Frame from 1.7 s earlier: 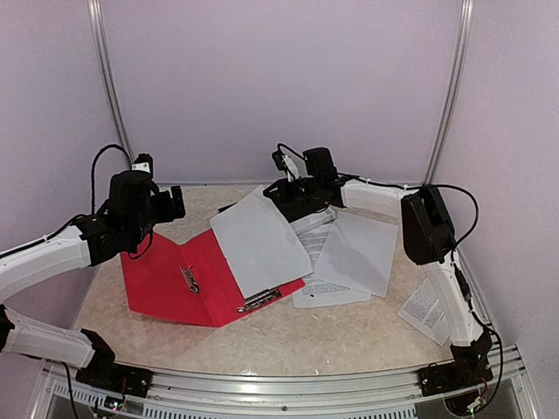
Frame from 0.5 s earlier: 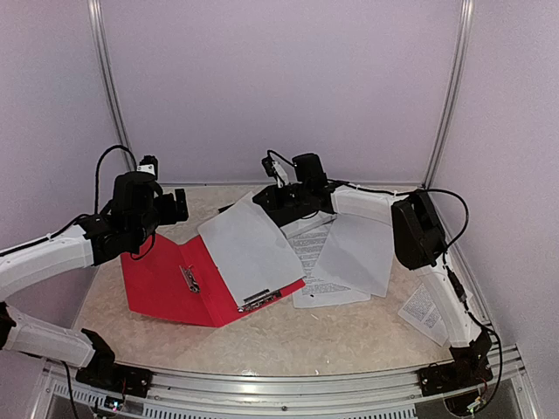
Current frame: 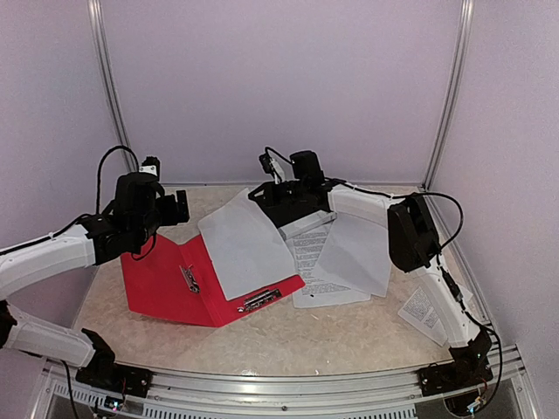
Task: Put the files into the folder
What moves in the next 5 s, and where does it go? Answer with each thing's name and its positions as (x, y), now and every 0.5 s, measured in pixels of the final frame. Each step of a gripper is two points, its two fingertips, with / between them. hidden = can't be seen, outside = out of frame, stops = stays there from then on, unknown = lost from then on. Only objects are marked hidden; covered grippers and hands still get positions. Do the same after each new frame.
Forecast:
blank white paper sheet: (246, 246) (250, 257) (246, 256) (243, 254) (242, 258) (241, 259) (240, 260) (240, 260) (240, 260) (235, 263) (235, 264)
robot's right gripper: (250, 197)/(250, 197) (253, 212)/(253, 212) (251, 207)/(251, 207) (248, 204)/(248, 204) (248, 213)/(248, 213) (248, 214)/(249, 214) (245, 213)/(252, 212) (245, 213)/(255, 211) (245, 213)/(255, 211) (239, 221)/(248, 219) (243, 218)/(256, 213)

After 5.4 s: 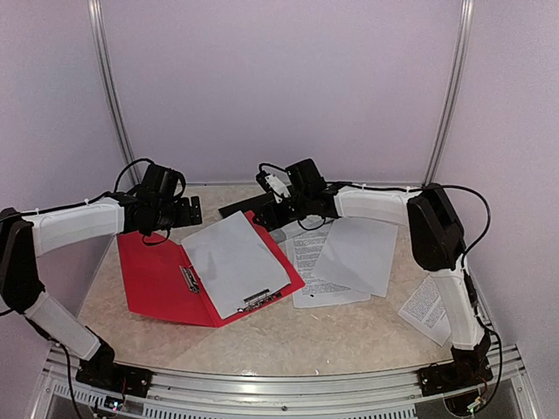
robot's left gripper: (167, 217)/(199, 211) (177, 238)/(205, 228) (184, 249)/(211, 237) (185, 249)/(212, 237) (182, 222)/(210, 211) (188, 220)/(217, 211) (191, 223)/(221, 215) (191, 223)/(221, 217) (192, 223)/(222, 218) (204, 234)/(231, 228) (202, 236)/(225, 234)
robot's right gripper: (254, 222)/(267, 214) (263, 254)/(276, 242) (264, 253)/(277, 242) (264, 256)/(276, 245) (266, 265)/(277, 254) (272, 270)/(279, 263) (278, 283)/(282, 278) (283, 283)/(288, 277) (277, 281)/(284, 271) (270, 272)/(278, 260) (239, 303)/(245, 288)

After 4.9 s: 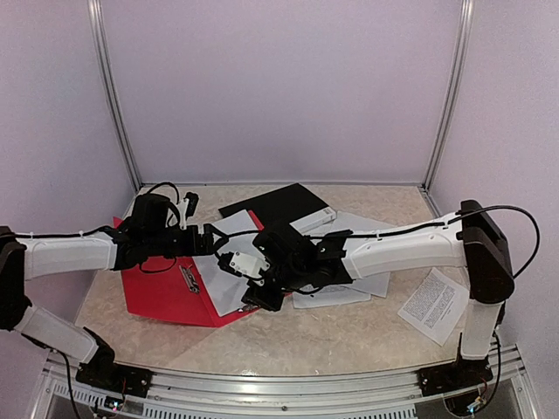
robot's left gripper: (204, 241)/(227, 238) (177, 221)/(202, 213) (170, 222)/(195, 211) (170, 223)/(195, 212) (171, 224)/(195, 213) (172, 225)/(196, 214) stops
robot's right gripper: (244, 301)/(250, 286) (231, 313)/(236, 297) (233, 319)/(235, 302) (236, 317)/(237, 306) (238, 313)/(238, 307) (242, 308)/(242, 302) (249, 306)/(250, 298) (249, 309)/(252, 295) (236, 304)/(238, 288) (235, 307)/(236, 298) (239, 305)/(239, 300)

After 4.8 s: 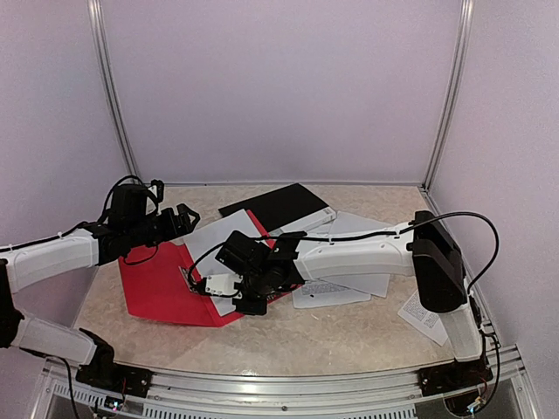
robot's left gripper: (172, 227)/(198, 216) (172, 226)/(197, 215) (172, 226)/(197, 215) (174, 226)/(199, 216) (177, 227)/(204, 219) (182, 227)/(209, 220) stops
robot's right gripper: (238, 305)/(239, 300) (243, 303)/(243, 299) (250, 300)/(251, 295) (265, 296)/(266, 291) (270, 294)/(274, 281) (265, 287)/(271, 273) (265, 286)/(272, 277) (266, 285)/(272, 277) (267, 287)/(272, 282) (269, 287)/(272, 284) (273, 287)/(274, 286)

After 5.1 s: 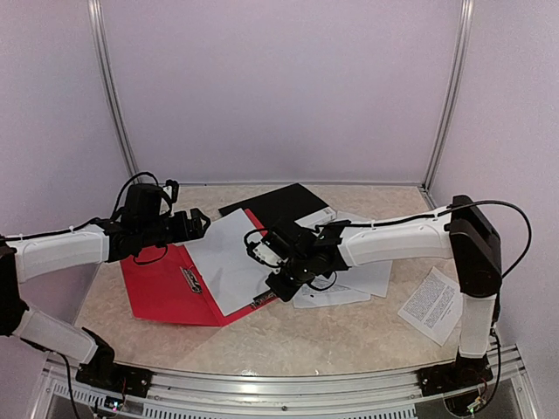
robot's left gripper: (181, 227)/(209, 221) (212, 244)/(237, 252) (232, 276)/(248, 294) (251, 286)/(262, 306) (256, 293)/(262, 306) (257, 294)/(261, 303) stops

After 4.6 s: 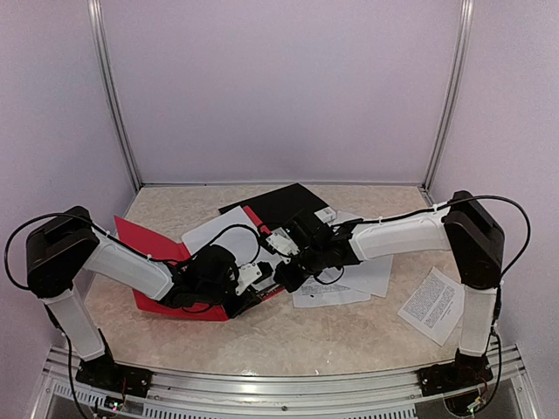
blank white paper sheet: (237, 258) (237, 257) (238, 257) (238, 257) (239, 256) (243, 254) (247, 252) (249, 251) (249, 251) (246, 251) (238, 254)
red folder with metal clips: (208, 266) (208, 266) (209, 265) (209, 264) (210, 264) (212, 261) (215, 259) (215, 258) (215, 258) (212, 259) (203, 262)
robot's left gripper: (255, 294)/(259, 301) (255, 294)/(259, 301) (255, 294)/(258, 300) (255, 294)/(258, 300) (254, 293)/(258, 300) (255, 293)/(259, 299) (256, 292)/(260, 298) (252, 286)/(261, 302) (233, 250)/(255, 272) (154, 210)/(188, 205) (132, 231)/(165, 220)
robot's right gripper: (277, 280)/(277, 280) (278, 279)/(278, 279) (278, 280)/(279, 280) (279, 281)/(279, 281) (279, 282)/(279, 282) (282, 283)/(282, 282) (281, 285)/(288, 279) (280, 262)/(291, 255) (287, 255)/(307, 247) (279, 257)/(293, 252) (286, 250)/(286, 250)

